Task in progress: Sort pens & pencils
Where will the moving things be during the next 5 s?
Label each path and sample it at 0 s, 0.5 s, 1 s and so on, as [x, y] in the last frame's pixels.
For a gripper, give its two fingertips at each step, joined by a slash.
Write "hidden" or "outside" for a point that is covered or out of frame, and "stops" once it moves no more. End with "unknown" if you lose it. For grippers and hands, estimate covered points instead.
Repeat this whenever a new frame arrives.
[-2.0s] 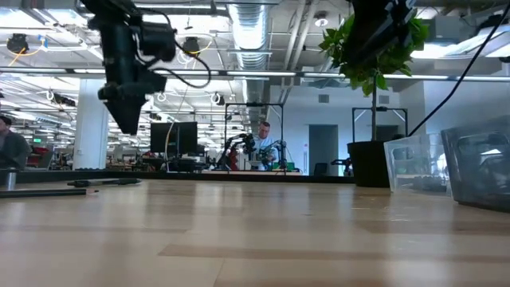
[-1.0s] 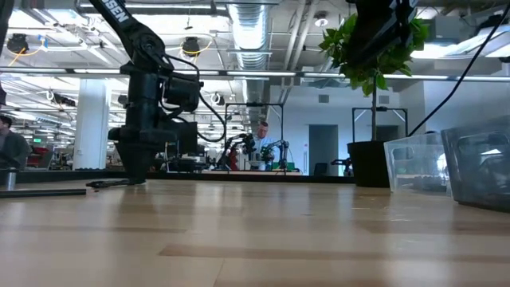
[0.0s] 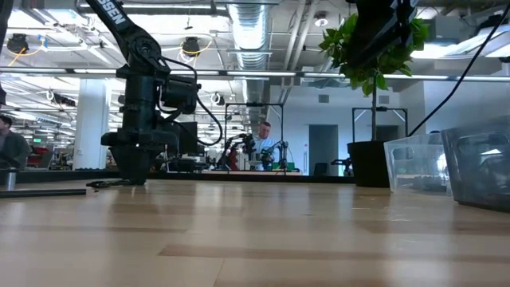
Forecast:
black pen: [115, 183] [115, 183] [108, 182] [138, 138] [177, 83] [215, 28] [229, 15] [236, 12] [239, 11] [241, 10] [242, 14]
robot's left gripper: [133, 183]/[144, 185] [139, 183]/[145, 184] [134, 186]/[136, 187] [157, 176]/[158, 176] [211, 126]/[212, 124] [234, 9]/[234, 6] outside outside outside outside outside
robot's right gripper: [347, 67]/[352, 74] [347, 67]/[353, 74] [354, 61]/[357, 69] [352, 58]/[356, 68] [353, 64]/[359, 75] [288, 30]/[297, 52] [257, 9]/[267, 32] [221, 4]/[233, 26] [226, 8]/[235, 23] [230, 15]/[232, 18] [232, 23]/[234, 26]

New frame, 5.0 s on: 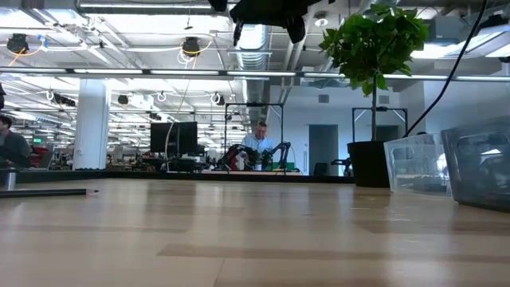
black pen: [242, 14] [303, 70] [417, 88] [441, 114] [449, 151] [440, 187] stops
robot's left gripper: outside [230, 41]/[230, 39] [207, 68]/[207, 67] [206, 69]/[205, 68] [202, 72]/[201, 71] [197, 76]/[196, 75] [174, 89]/[174, 88] [80, 97]/[79, 94] [9, 99]/[7, 96] outside outside
robot's right gripper: [232, 23]/[234, 26] [295, 94]/[296, 95] [426, 106]/[426, 106] [459, 143]/[458, 141] [476, 167]/[474, 165] [485, 173]/[480, 168] [455, 144]/[450, 138] [323, 64]/[323, 75] [320, 62]/[320, 73] [302, 43]/[302, 56] [302, 43]/[303, 56]

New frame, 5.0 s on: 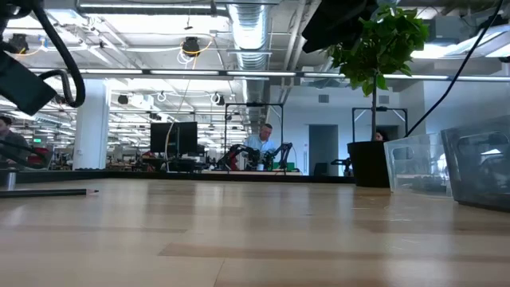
black pencil: [29, 193] [29, 193] [29, 193] [29, 193] [29, 194] [29, 194] [104, 194] [175, 195] [228, 196] [281, 197] [281, 197]
robot's left gripper: outside outside outside outside outside outside outside [155, 194]/[155, 194] [197, 207]/[197, 207] [204, 213]/[204, 213] [205, 213]/[205, 213]
robot's right gripper: [302, 43]/[303, 56] [302, 43]/[303, 56] [302, 43]/[303, 56] [303, 43]/[303, 56] [303, 43]/[303, 56] [303, 43]/[303, 56] [317, 51]/[317, 67] [332, 61]/[334, 78] [342, 107]/[345, 117] [351, 211]/[350, 206] [360, 210]/[356, 206]

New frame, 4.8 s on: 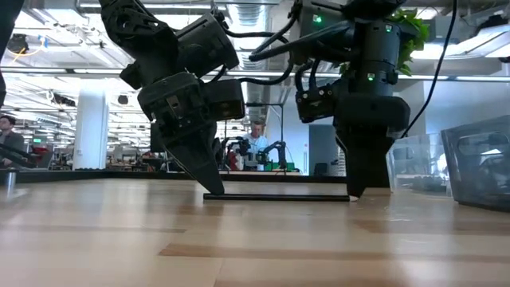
robot's left gripper: [205, 213]/[205, 213] [205, 213]/[205, 213] [206, 212]/[206, 212] [215, 210]/[215, 210] [216, 209]/[216, 209] [217, 209]/[217, 209] [217, 207]/[217, 207] [218, 204]/[216, 202] [209, 208]/[204, 206] [200, 212]/[198, 212] [198, 212]/[198, 212]
robot's right gripper: [348, 207]/[346, 203] [363, 212]/[357, 208] [344, 208]/[339, 208] [362, 212]/[357, 211] [367, 230]/[363, 227] [353, 223]/[351, 221] [352, 222]/[352, 221] [351, 222]/[350, 221] [344, 221]/[344, 221] [341, 221]/[341, 220] [338, 220]/[338, 220]

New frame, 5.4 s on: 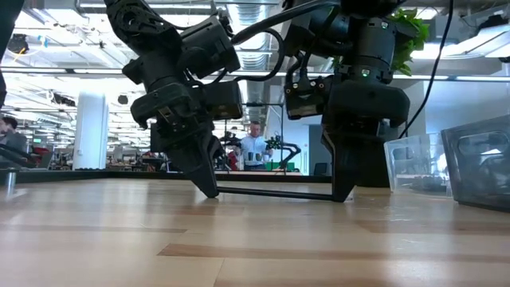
black pencil: [282, 195] [282, 195] [300, 179] [300, 179] [345, 124] [390, 68] [435, 13] [474, 46] [505, 73] [503, 75] [505, 82]
robot's left gripper: [204, 208]/[203, 207] [222, 195]/[221, 195] [241, 181]/[241, 181] [240, 180]/[239, 180] [232, 183]/[231, 182] [189, 199]/[187, 199] [186, 201]/[184, 201] [192, 200]/[190, 201] [184, 202]/[182, 202] stops
robot's right gripper: [331, 219]/[330, 217] [307, 208]/[307, 208] [290, 202]/[291, 201] [292, 201]/[292, 201] [296, 195]/[296, 195] [338, 151]/[338, 151] [405, 42]/[408, 44] outside outside outside outside

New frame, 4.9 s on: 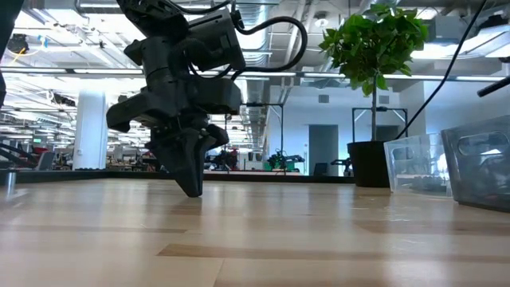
grey translucent plastic bin: [488, 163] [488, 163] [488, 163] [489, 164] [492, 164] [495, 164] [499, 164] stops
robot's left gripper: [184, 202]/[182, 202] [194, 200]/[191, 200] [196, 199]/[193, 200] [197, 199]/[195, 199] [199, 199]/[196, 199] [199, 199]/[196, 199] [199, 199]/[196, 199] [199, 199]/[196, 199] [199, 199]/[196, 199] [199, 198]/[197, 198] [262, 115]/[259, 113]
robot's right gripper: outside outside outside outside outside outside outside outside outside outside/[479, 83] outside

